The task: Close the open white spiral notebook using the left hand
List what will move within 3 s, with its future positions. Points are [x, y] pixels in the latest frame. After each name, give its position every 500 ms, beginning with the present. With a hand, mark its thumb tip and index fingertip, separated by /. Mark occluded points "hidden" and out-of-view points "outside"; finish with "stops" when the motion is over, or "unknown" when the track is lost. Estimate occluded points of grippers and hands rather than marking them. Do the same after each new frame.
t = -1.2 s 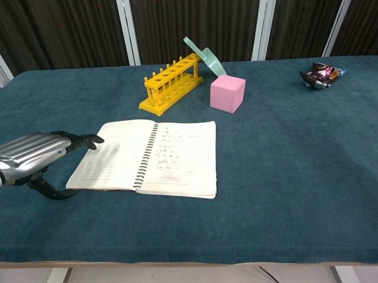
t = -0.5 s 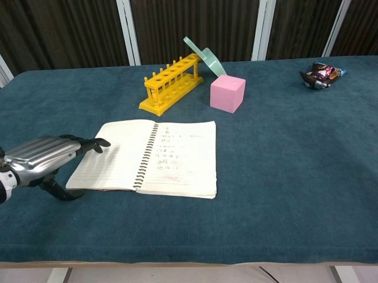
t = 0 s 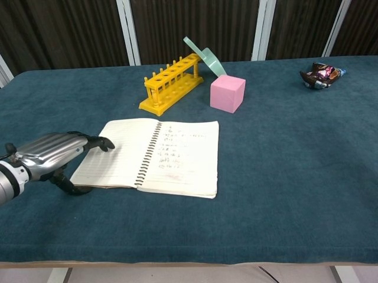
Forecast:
white spiral notebook with tan cover: [149, 157] [158, 150] [168, 147] [181, 146] [192, 150] [193, 154] [193, 154]
silver and black robot hand: [93, 188]/[115, 147] [104, 161]/[120, 135] [119, 143]/[135, 131] [149, 143]/[174, 122] [183, 151]/[213, 105] [184, 152]/[201, 104] [176, 147]/[186, 123]

